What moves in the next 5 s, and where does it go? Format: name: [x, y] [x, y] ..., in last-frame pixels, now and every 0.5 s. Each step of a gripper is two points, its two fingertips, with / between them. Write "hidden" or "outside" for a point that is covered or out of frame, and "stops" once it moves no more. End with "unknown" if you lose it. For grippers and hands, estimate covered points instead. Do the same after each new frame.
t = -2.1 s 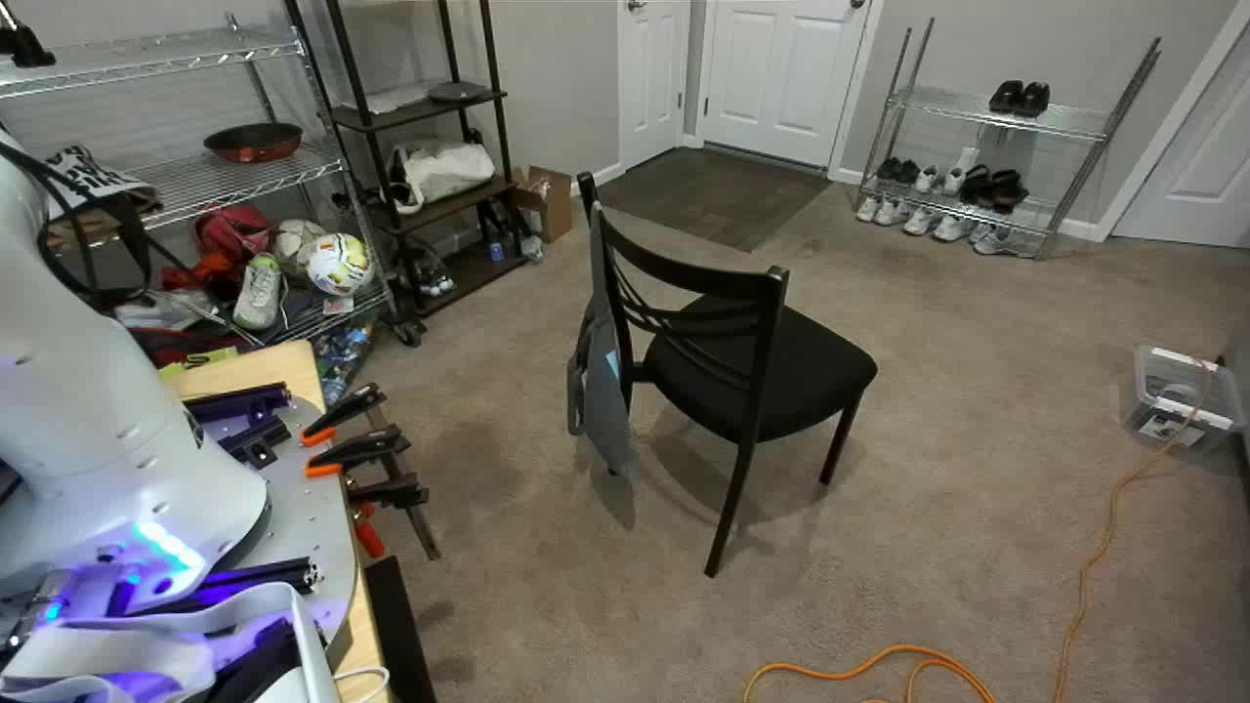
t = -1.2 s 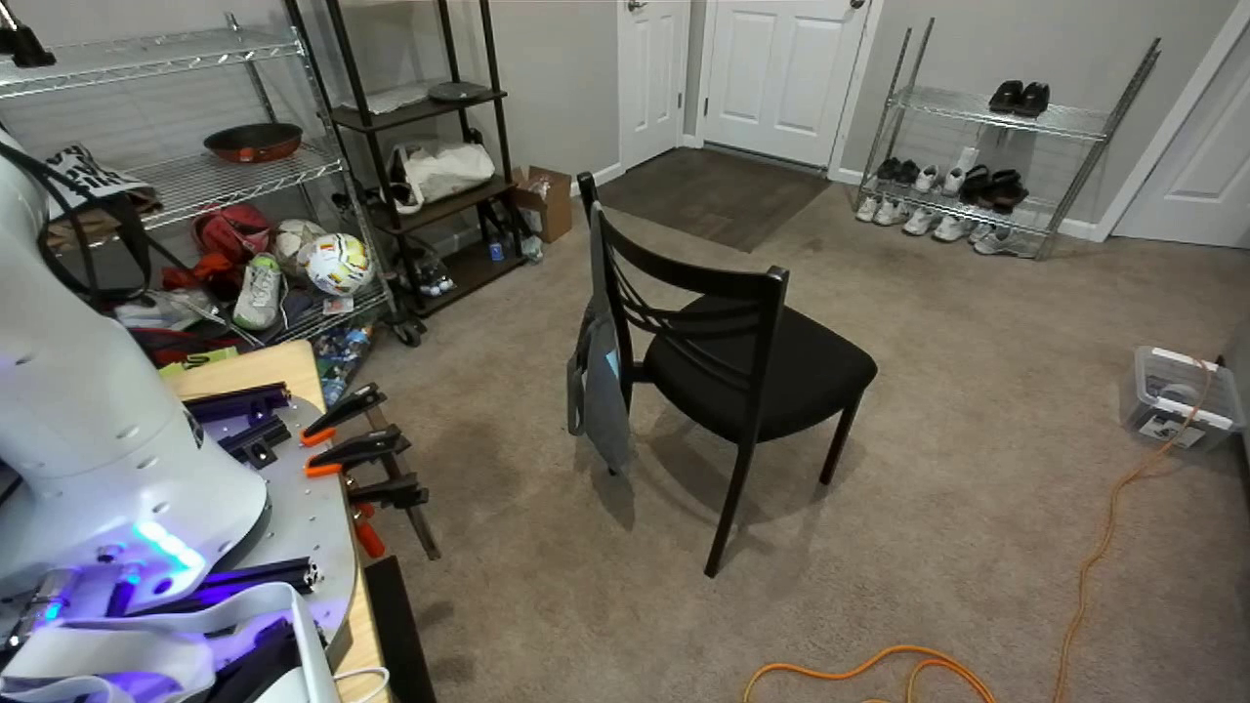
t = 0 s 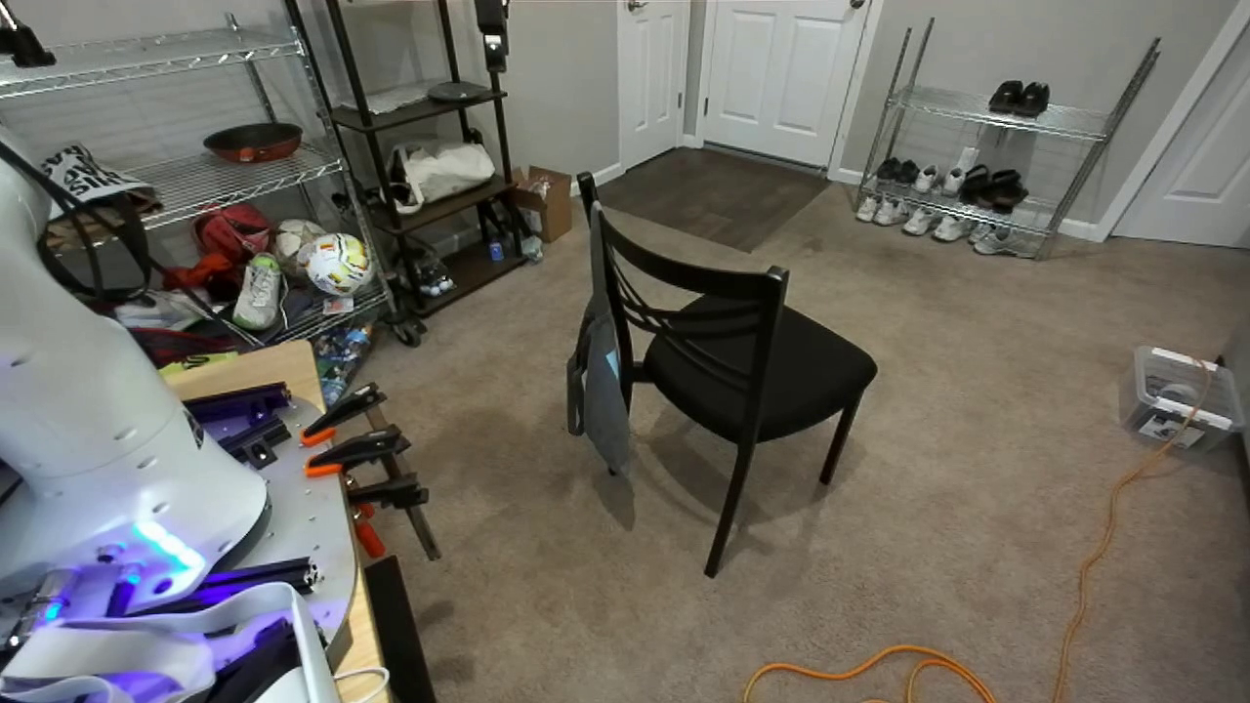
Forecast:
gripper: [498, 71]/[502, 56] [529, 96]/[531, 84] [537, 155]/[539, 147] [538, 164]/[541, 157] [556, 178]/[559, 169] [557, 212]/[559, 205] [588, 199]/[583, 186] [589, 191]/[595, 170] [583, 187]/[605, 166] [592, 183]/[626, 167] [584, 186]/[618, 173]

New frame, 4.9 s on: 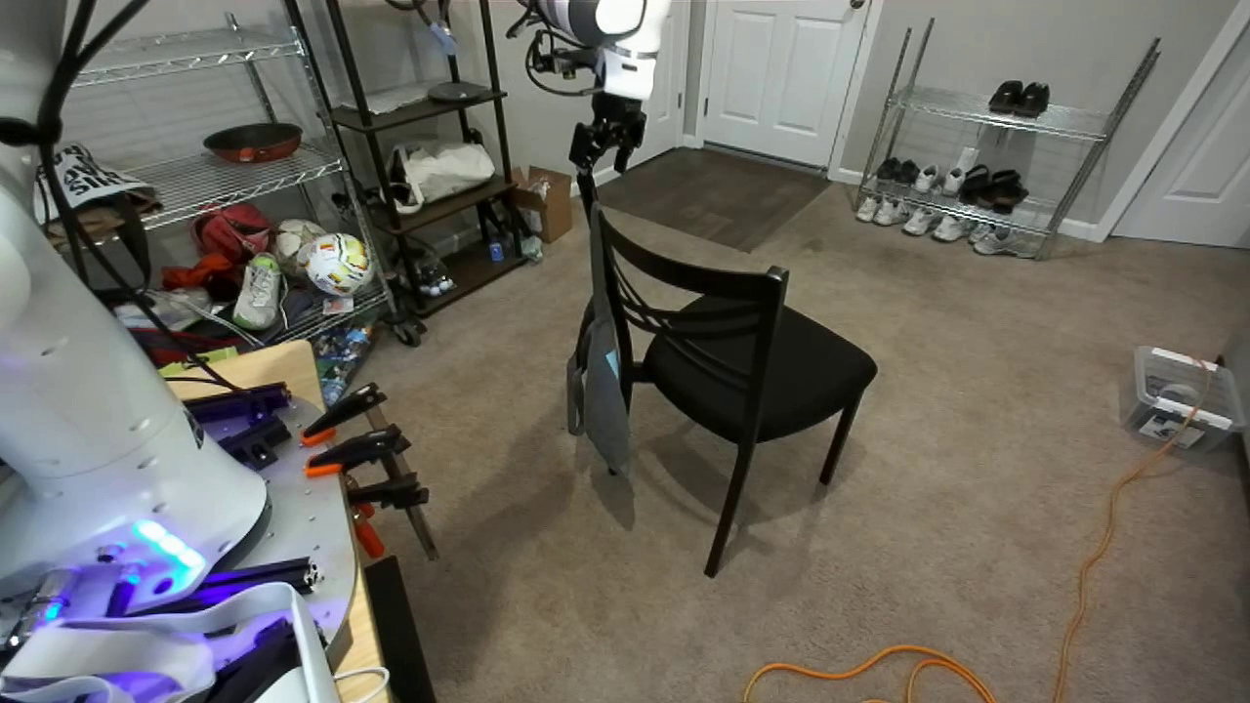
gripper: [584, 186]/[618, 173] [584, 186]/[618, 173] [579, 192]/[612, 179] [586, 197]/[624, 180] [566, 200]/[608, 185] [555, 209]/[600, 194] [557, 215]/[603, 200] [561, 217]/[605, 199] [565, 231]/[609, 214] [573, 224]/[616, 201] [571, 224]/[613, 200]

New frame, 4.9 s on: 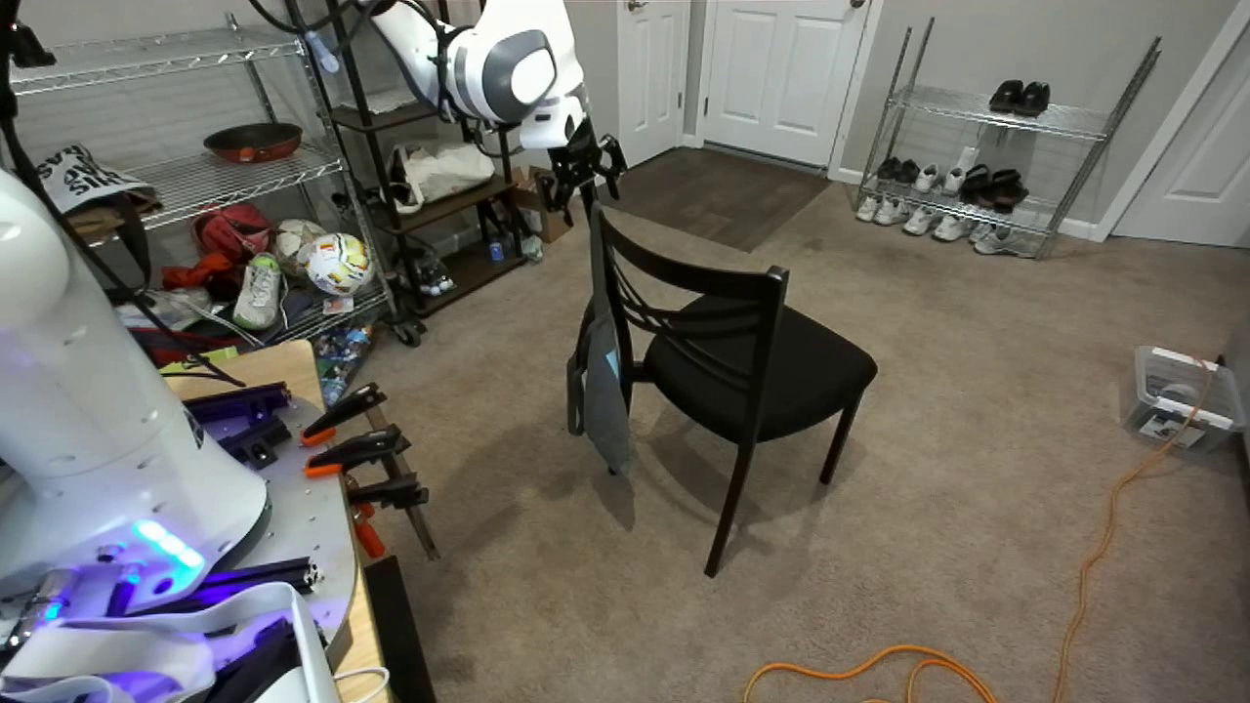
gripper: [571, 224]/[613, 200] [579, 225]/[610, 207] [575, 223]/[614, 199] [572, 216]/[612, 189] [530, 187]/[567, 155] [491, 191]/[525, 159] [485, 212]/[519, 182] [496, 239]/[529, 212] [520, 257]/[547, 228] [520, 267]/[544, 238] [520, 271]/[542, 244]

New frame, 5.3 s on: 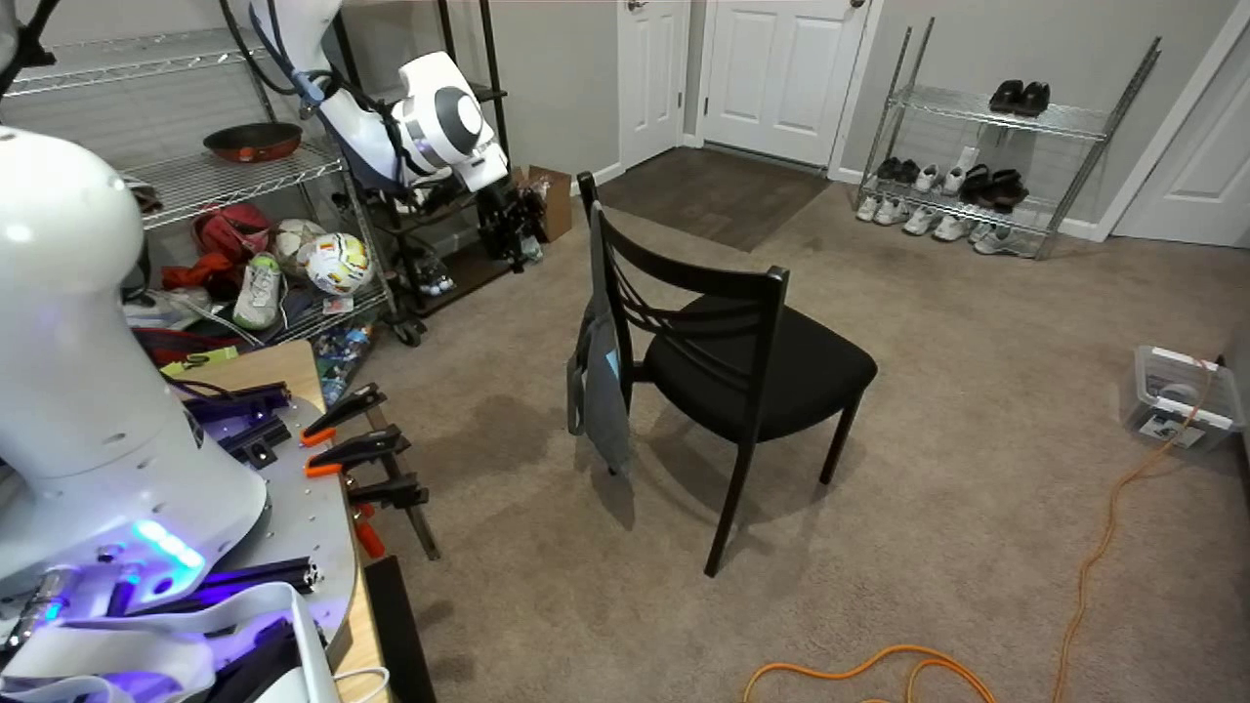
gripper: [520, 271]/[543, 244] [509, 286]/[529, 261] [503, 313]/[520, 293] [512, 340]/[529, 323] [519, 356]/[535, 341] [525, 357]/[540, 343] [534, 369]/[552, 357] [545, 381]/[565, 370] [548, 371]/[568, 359] [560, 344]/[579, 335] [572, 319]/[593, 312]

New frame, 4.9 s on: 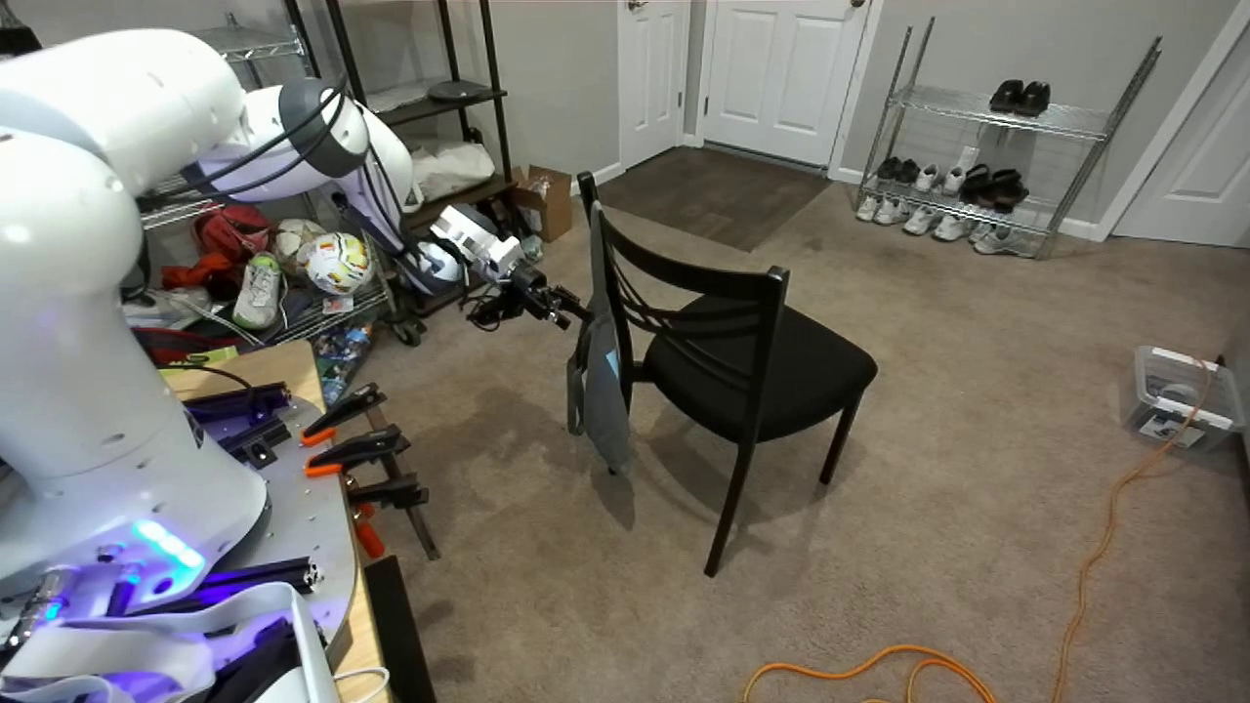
gripper: [570, 325]/[589, 317] [572, 311]/[595, 305] [581, 320]/[606, 315] [575, 325]/[599, 319] [565, 315]/[587, 307] [579, 311]/[602, 301] [592, 314]/[617, 302] [587, 298]/[616, 279] [576, 269]/[606, 245] [564, 256]/[596, 231] [536, 271]/[581, 255]

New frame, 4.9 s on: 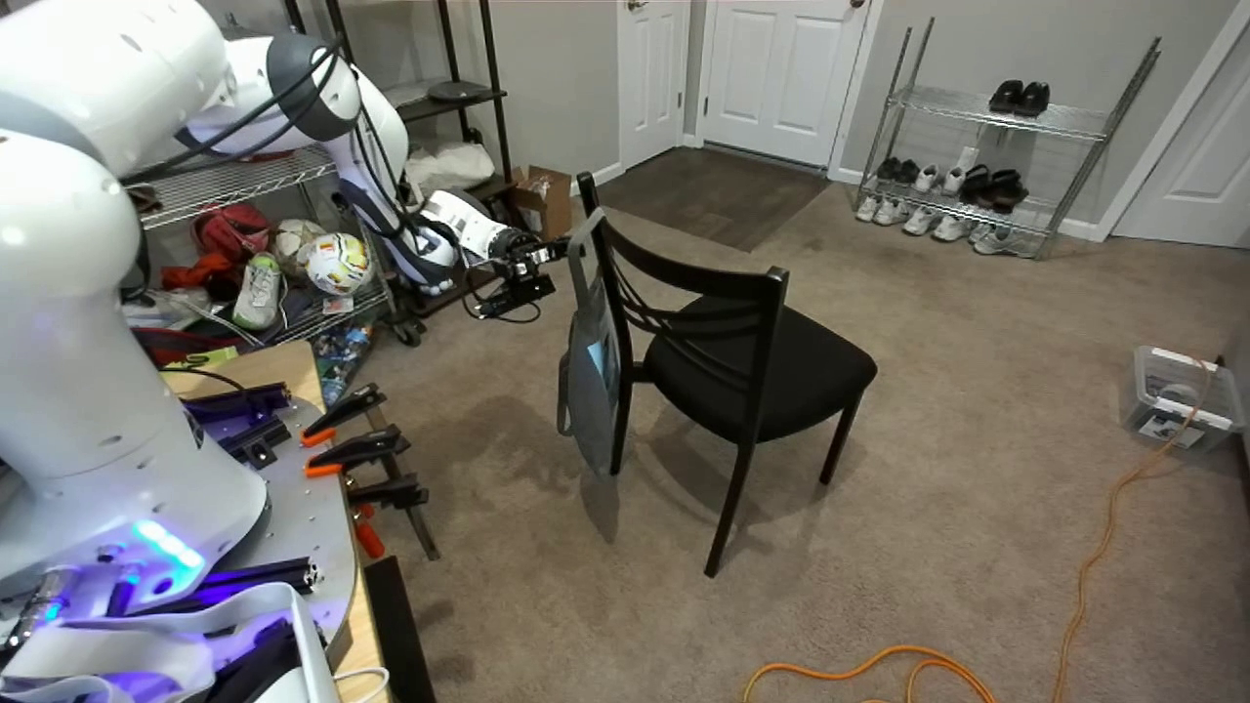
gray tote bag with blue print: [592, 363] [588, 362] [582, 358] [565, 334] [552, 314] [550, 305] [551, 314] [556, 344] [566, 381] [541, 392] [539, 401]
gripper: [539, 267]/[582, 249] [535, 278]/[582, 263] [518, 247]/[568, 230] [480, 192]/[529, 168] [475, 145]/[515, 111] [478, 121]/[513, 83] [495, 143]/[528, 104] [526, 200]/[560, 161] [519, 226]/[558, 187] [494, 241]/[536, 200] [481, 242]/[529, 200]

